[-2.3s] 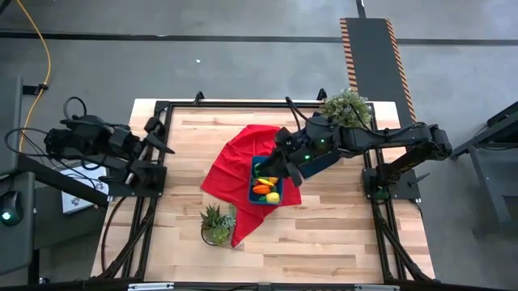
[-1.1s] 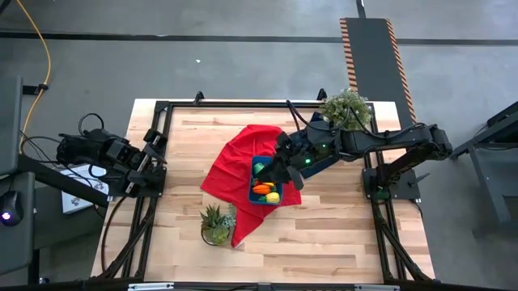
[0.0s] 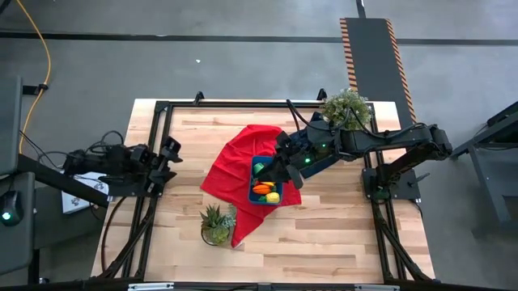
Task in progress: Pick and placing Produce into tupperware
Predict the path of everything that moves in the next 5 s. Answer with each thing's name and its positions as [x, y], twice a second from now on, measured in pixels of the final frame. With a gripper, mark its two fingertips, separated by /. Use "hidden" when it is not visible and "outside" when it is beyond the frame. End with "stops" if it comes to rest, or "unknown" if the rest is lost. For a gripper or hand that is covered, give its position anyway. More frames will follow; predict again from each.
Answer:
robot's left gripper: [182, 161]/[177, 173] [191, 165]/[185, 176] [196, 158]/[192, 169] [203, 160]/[200, 171] stops
robot's right gripper: [260, 180]/[258, 177] [260, 180]/[258, 177] [260, 181]/[258, 177] [264, 187]/[261, 184] [282, 191]/[277, 186] [331, 191]/[323, 185] [348, 163]/[343, 155] [337, 143]/[336, 136] [333, 153]/[331, 146] [330, 163]/[327, 157] [330, 177]/[327, 171]

